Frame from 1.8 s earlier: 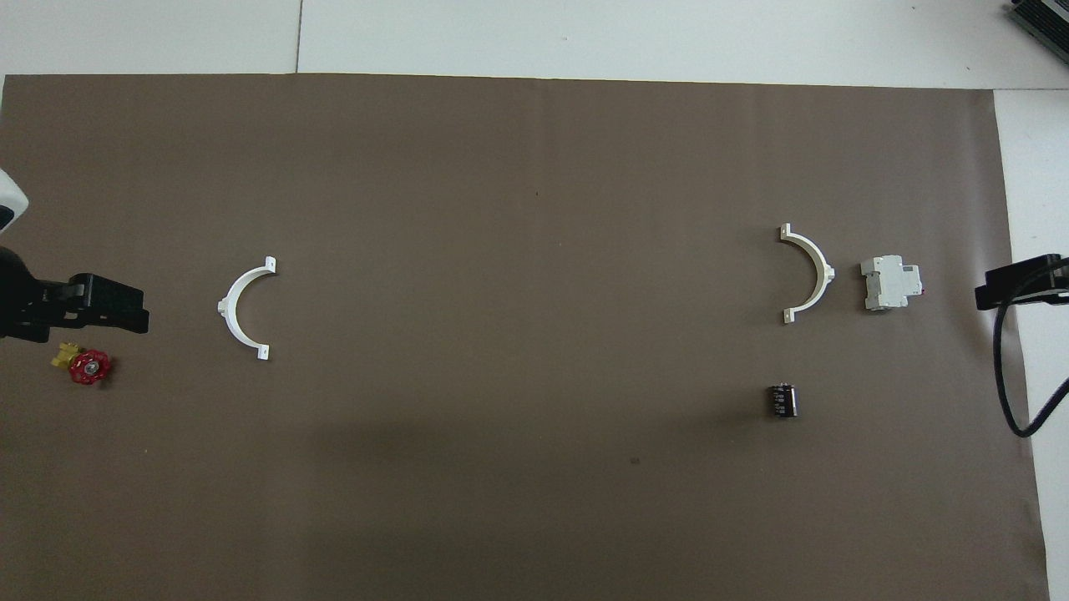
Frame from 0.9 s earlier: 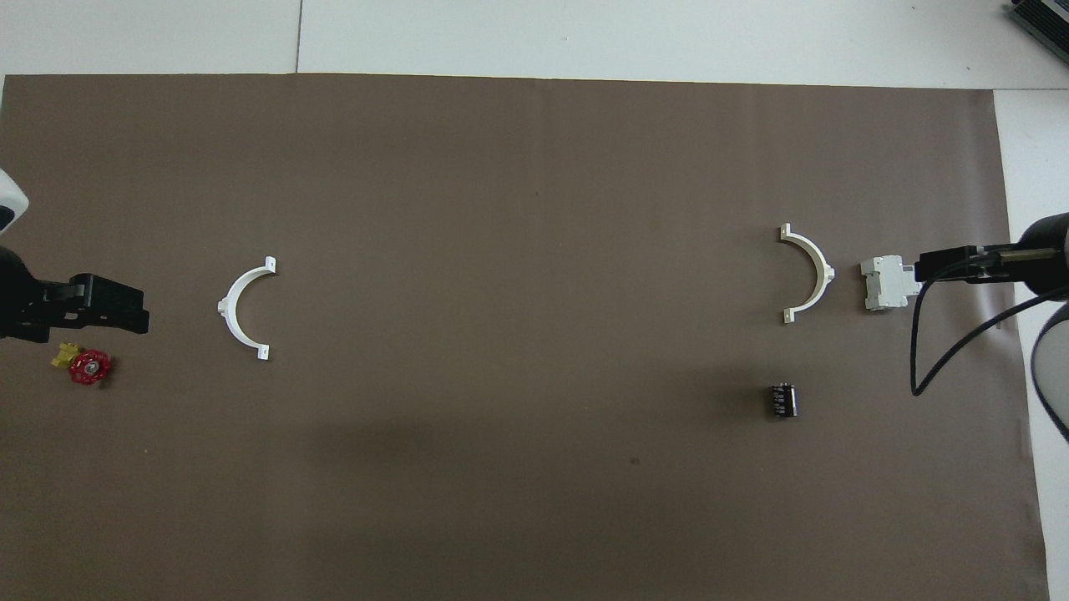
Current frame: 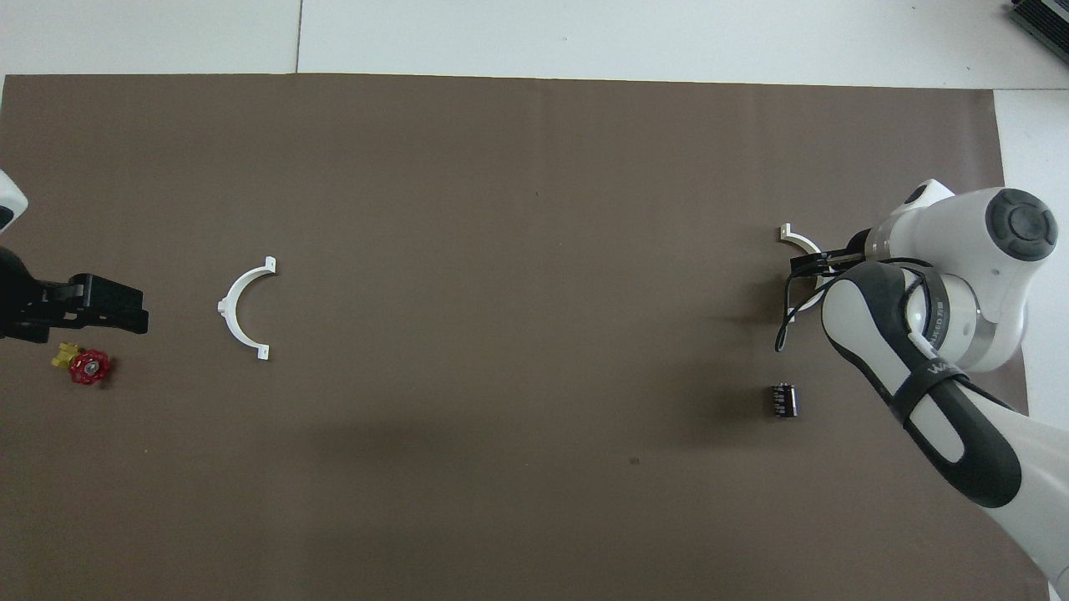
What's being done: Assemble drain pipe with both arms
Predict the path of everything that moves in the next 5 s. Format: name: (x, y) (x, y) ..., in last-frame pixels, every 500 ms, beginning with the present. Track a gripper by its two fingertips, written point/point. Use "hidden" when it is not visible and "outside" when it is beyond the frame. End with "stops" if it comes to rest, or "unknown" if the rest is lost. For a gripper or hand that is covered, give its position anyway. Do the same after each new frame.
white half-ring pipe clamp: (808, 274) (808, 274) (808, 274) (777, 235) (632, 257) (551, 292) (536, 302) (532, 310) stops
robot's left gripper: (136, 320)/(41, 330) (137, 321)/(42, 331) (137, 321)/(42, 331) (137, 320)/(42, 330) (138, 318)/(44, 328) (139, 318)/(46, 328) (140, 318)/(47, 328) (142, 318)/(49, 328) (142, 316)/(50, 326) (154, 303)/(66, 314) (165, 305)/(90, 320)
robot's right gripper: (852, 261)/(796, 265) (844, 272)/(792, 277) (824, 271)/(804, 273) (798, 234)/(785, 233) (646, 259)/(632, 257) (568, 290)/(555, 291) (559, 297)/(547, 297) (556, 305)/(543, 306) (581, 294)/(535, 294) (738, 242)/(672, 229) (901, 277)/(829, 259)

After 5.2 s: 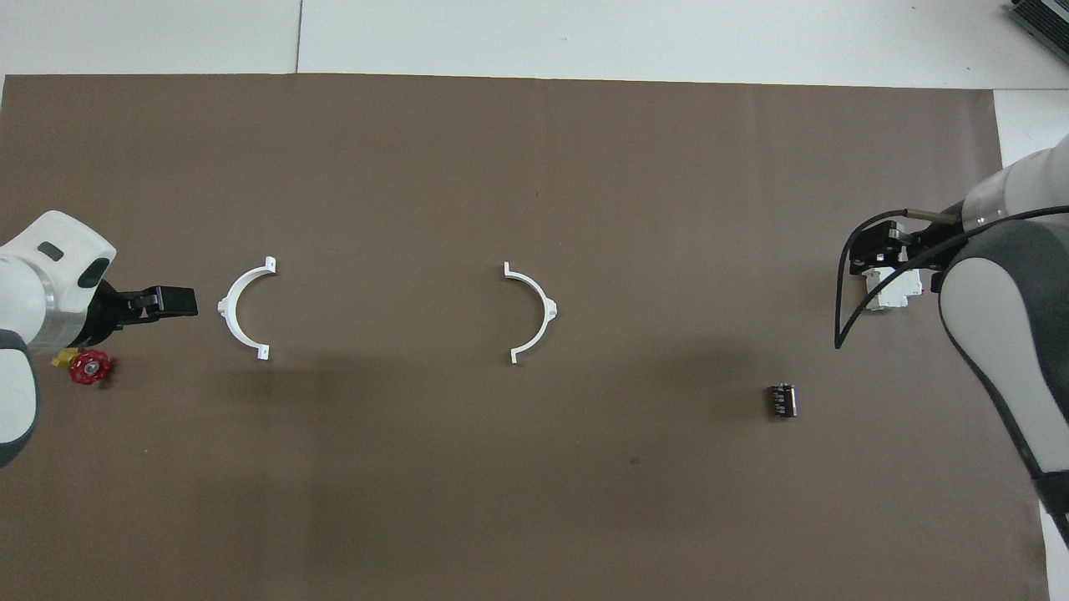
white half-ring pipe clamp: (247, 309) (247, 309) (247, 309) (247, 309) (247, 309) (247, 308) (249, 302) (258, 293) (307, 276) (385, 281) (449, 291)
robot's left gripper: (189, 303)/(119, 318) (225, 305)/(163, 317) (245, 309)/(187, 321) (249, 304)/(192, 317) (251, 303)/(194, 316) (253, 301)/(197, 314) (235, 304)/(222, 307) (236, 302)/(223, 305) (298, 281)/(285, 286) (404, 290)/(392, 297) (449, 313)/(436, 318)
robot's right gripper: (933, 282)/(858, 266) (1020, 287)/(943, 276) outside/(1004, 272) outside/(989, 294) outside/(993, 300) (1061, 286)/(971, 283) (1060, 286)/(970, 282) (1058, 295)/(968, 289) (1046, 316)/(953, 308) stops

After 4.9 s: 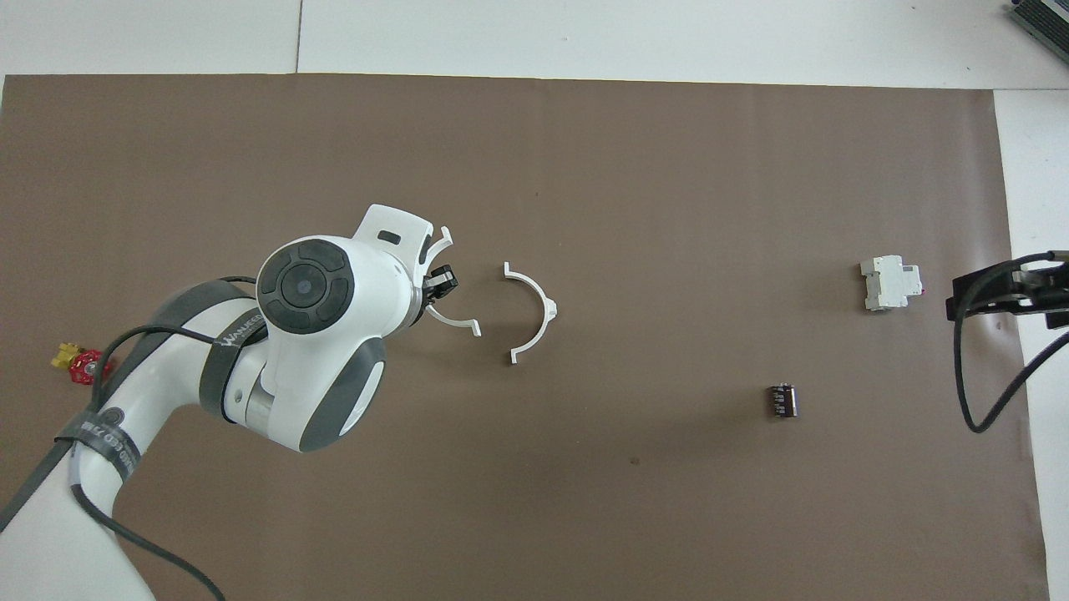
white half-ring pipe clamp: (444, 285) (465, 307) (476, 311) (482, 314) stops
robot's left gripper: (441, 305)/(429, 311) (448, 314)/(435, 317) (457, 311)/(444, 314) (464, 319)/(451, 321) (471, 319)/(458, 321) (472, 320)/(459, 322) (472, 319)/(460, 321) (474, 318)/(459, 321) (492, 315)/(439, 324) (492, 314)/(435, 324) (478, 311)/(419, 324)

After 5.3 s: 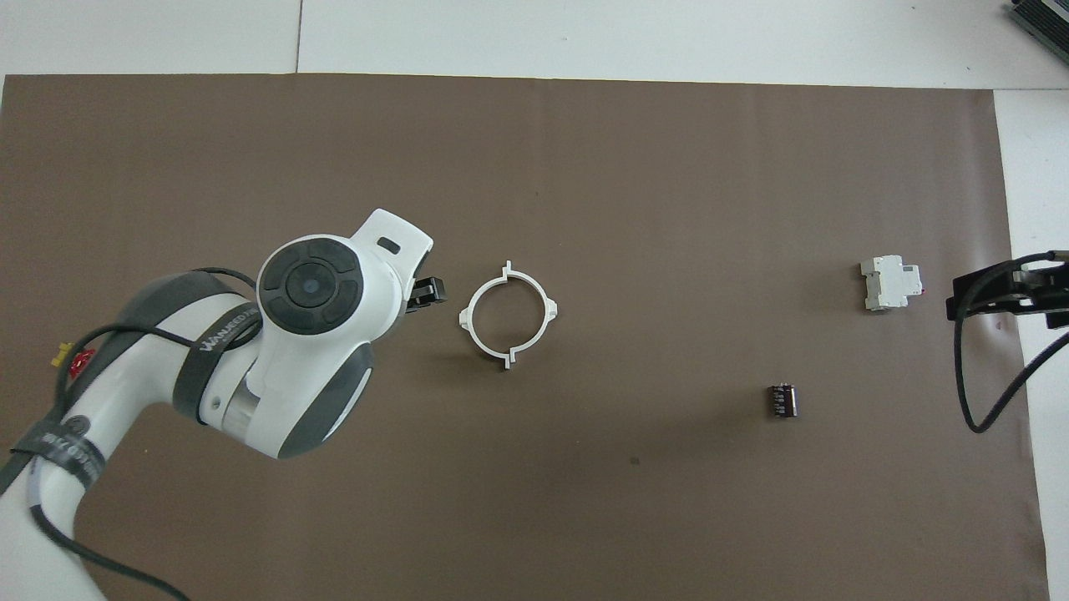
robot's left gripper: (431, 296)/(366, 313) (246, 297)/(164, 303) (122, 315)/(35, 317) (112, 318)/(27, 319) (147, 312)/(65, 308) (146, 294)/(60, 288) (134, 296)/(44, 297) (120, 293)/(26, 294) (125, 305)/(31, 305) (133, 302)/(40, 303) (141, 301)/(50, 303)

